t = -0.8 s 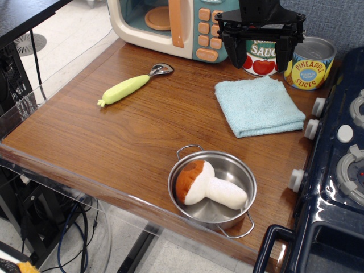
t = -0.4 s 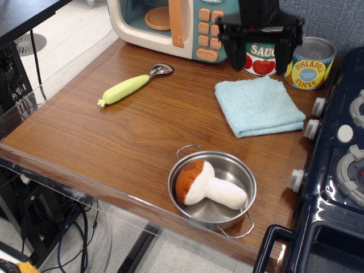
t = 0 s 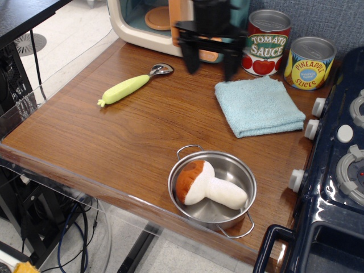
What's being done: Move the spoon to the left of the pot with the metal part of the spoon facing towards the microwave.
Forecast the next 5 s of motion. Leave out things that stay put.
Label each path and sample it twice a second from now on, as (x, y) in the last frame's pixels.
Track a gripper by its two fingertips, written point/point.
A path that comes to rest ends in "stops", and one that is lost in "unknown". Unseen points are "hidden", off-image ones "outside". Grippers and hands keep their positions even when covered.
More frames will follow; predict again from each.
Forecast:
spoon with light green handle: (135, 85) (135, 85) (134, 85) (133, 85) (131, 75) (129, 64) (119, 71) (96, 105) (96, 131) (100, 144) (100, 144)
black robot gripper: (193, 73)/(229, 80) (147, 73)/(178, 84) (132, 79)/(159, 89) (118, 85)/(141, 93) (115, 80)/(138, 85) (116, 72)/(139, 73) (110, 82)/(131, 77) (94, 118)/(111, 105) (99, 145)/(112, 131) (105, 158)/(118, 144) (103, 145)/(118, 124)

